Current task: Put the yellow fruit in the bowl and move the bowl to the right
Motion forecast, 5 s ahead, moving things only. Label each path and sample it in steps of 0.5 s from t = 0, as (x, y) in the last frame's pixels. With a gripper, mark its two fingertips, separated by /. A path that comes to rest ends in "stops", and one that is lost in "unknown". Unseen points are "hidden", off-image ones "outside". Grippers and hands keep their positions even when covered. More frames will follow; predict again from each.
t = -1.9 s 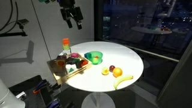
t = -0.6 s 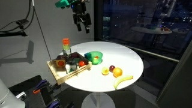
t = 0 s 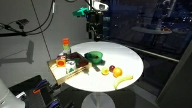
yellow lemon: (105, 71) (105, 71) (105, 71) (105, 71) (105, 71) (105, 71) (105, 71) (105, 70) (106, 69) (105, 64) (103, 56)
gripper: (97, 41)/(90, 39) (105, 49)/(98, 45) (111, 54)/(103, 50) (111, 54)/(103, 51) (110, 60)/(103, 56) (109, 67)/(102, 62) (108, 70)/(101, 65) (109, 72)/(102, 67) (109, 72)/(103, 69) (108, 65)/(103, 62) (106, 57)/(101, 55)

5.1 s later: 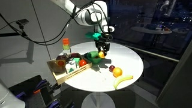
yellow lemon: (102, 54) (98, 51) (99, 56) (98, 57) (98, 58) (98, 58) (98, 58) (99, 59) (100, 61) (101, 62) (101, 63)
green bowl: (95, 58) (95, 58) (96, 58) (95, 58) (95, 58) (95, 58) (95, 58) (97, 59) (98, 60) (99, 62) (99, 63)
red and yellow peach: (96, 59) (96, 59) (94, 60) (94, 59) (94, 59) (94, 59) (95, 59) (96, 60) (97, 61) (97, 63) (97, 64)
gripper: (105, 56)/(100, 53) (100, 52)/(96, 50) (99, 52)/(94, 50) (100, 55)/(95, 52) (101, 59)/(96, 56) (102, 61)/(97, 58) (104, 64)/(99, 61) (105, 67)/(100, 63) (106, 69)/(101, 65) (106, 70)/(101, 67) (106, 72)/(100, 68)

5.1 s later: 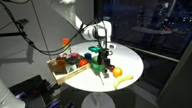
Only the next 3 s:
yellow lemon: (101, 63) (100, 65) (99, 67) (99, 68) (99, 69) stops
green bowl: (99, 63) (98, 65) (97, 66) (97, 68) stops
red and yellow peach: (97, 64) (96, 66) (95, 67) (94, 69) (94, 69) stops
gripper: (105, 72)/(100, 68) (105, 73)/(99, 69) (103, 75)/(97, 71) (101, 76)/(94, 72) (99, 76)/(91, 72) (98, 72)/(90, 68) (97, 66)/(88, 62)

